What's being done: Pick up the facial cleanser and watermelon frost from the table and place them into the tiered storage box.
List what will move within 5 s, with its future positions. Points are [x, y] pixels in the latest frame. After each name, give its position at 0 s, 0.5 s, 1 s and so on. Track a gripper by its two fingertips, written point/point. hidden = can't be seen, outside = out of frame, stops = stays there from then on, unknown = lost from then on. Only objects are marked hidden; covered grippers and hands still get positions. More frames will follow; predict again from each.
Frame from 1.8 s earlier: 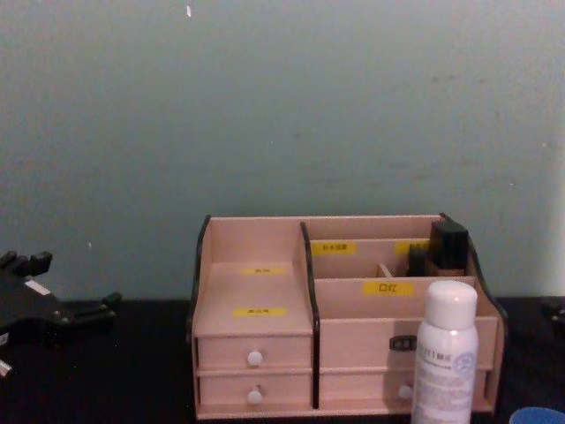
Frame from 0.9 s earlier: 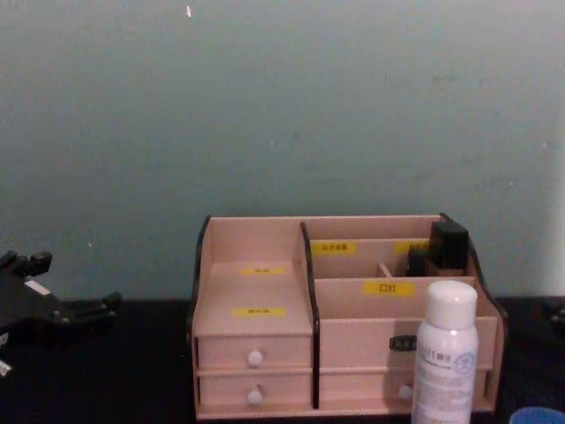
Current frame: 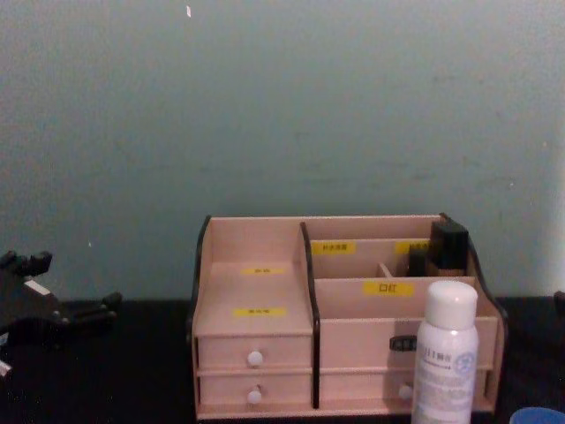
robot's right gripper: [563, 300]/outside outside outside [535, 365]/outside [498, 392]/[551, 345] [465, 394]/[516, 351] [442, 388]/[493, 348] [429, 378]/[480, 341] [420, 374]/[470, 339] [415, 377]/[465, 342] [414, 379]/[465, 344]

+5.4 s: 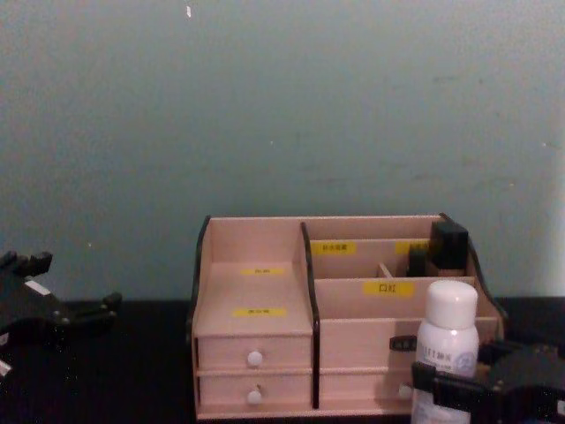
white spray bottle: [446, 367] [448, 365] [447, 351] [432, 298] [414, 238] [396, 177] [380, 184] [369, 192] [359, 204] [355, 217] [355, 230]
robot's right gripper: [419, 374]/[459, 347] [424, 370]/[454, 349] [422, 358]/[452, 337] [419, 281]/[449, 265] [401, 204]/[433, 194] [373, 175]/[404, 165] [358, 182]/[389, 172] [346, 188]/[377, 178] [339, 201]/[369, 192] [333, 214]/[363, 204] [335, 227]/[365, 217]

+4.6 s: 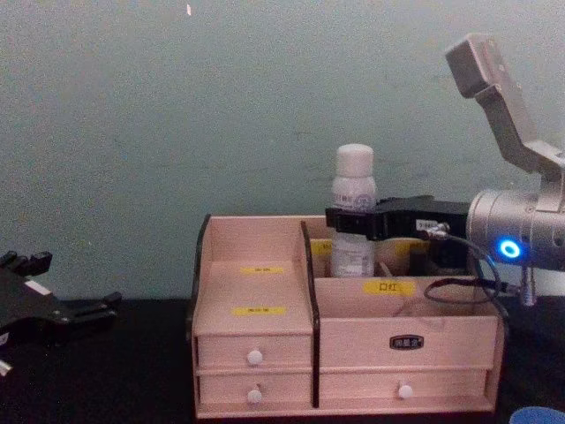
white spray bottle: [354, 219] [355, 232] [359, 241] [363, 249] stops
robot's right gripper: [333, 216]/[363, 207] [335, 229]/[365, 219] [337, 237]/[367, 228] [336, 237]/[369, 226] [329, 240]/[378, 224] [346, 225]/[396, 209] [401, 210]/[453, 192] [494, 260]/[543, 233] [556, 331]/outside outside outside

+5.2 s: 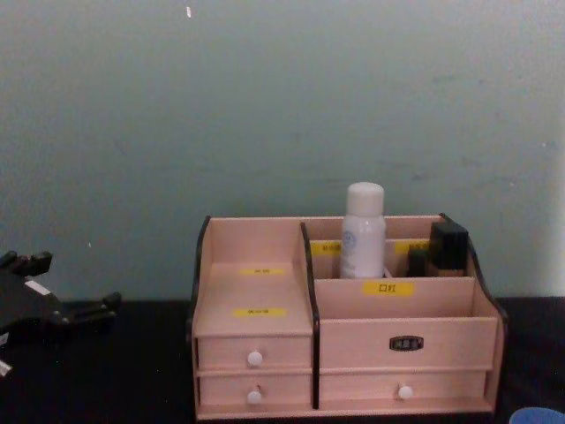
frosted jar with blue lid: [537, 421] [537, 421] [537, 421] [537, 421] [537, 421] [537, 421] [537, 421] [539, 419] [539, 419] [531, 415] [471, 365]
robot's right gripper: outside outside outside outside outside outside outside outside/[563, 420] outside/[563, 420] outside/[556, 399] [483, 375]/[511, 345]

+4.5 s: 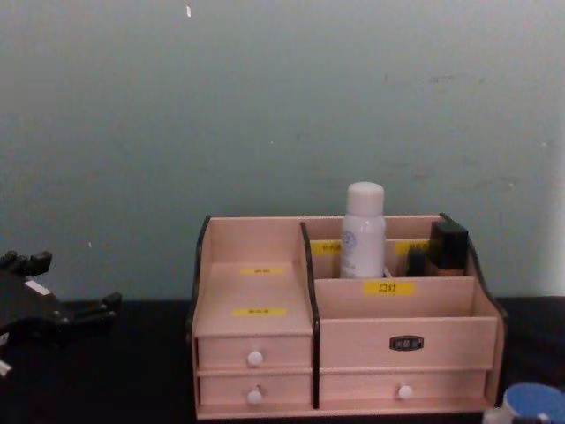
frosted jar with blue lid: [531, 415] [471, 365] [410, 315] [357, 289] [306, 270] [283, 270] [269, 273] [267, 277] stops
robot's right gripper: outside/[556, 399] [483, 375]/[511, 345] [399, 299]/[428, 272] [337, 282]/[367, 255] [286, 258]/[317, 233] [260, 256]/[294, 233] [247, 258]/[281, 238] [244, 266]/[278, 246] [246, 269]/[280, 250] [246, 269]/[280, 250] [241, 273]/[288, 248]

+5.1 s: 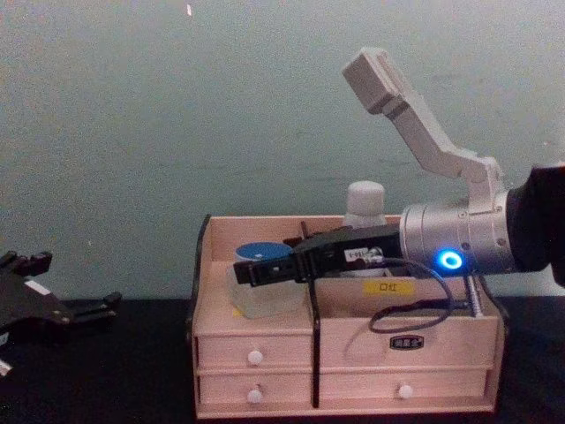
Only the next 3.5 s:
robot's right gripper: [240, 273]/[287, 248] [244, 253]/[292, 228] [271, 214]/[321, 187] [420, 252]/[469, 226] outside outside stops

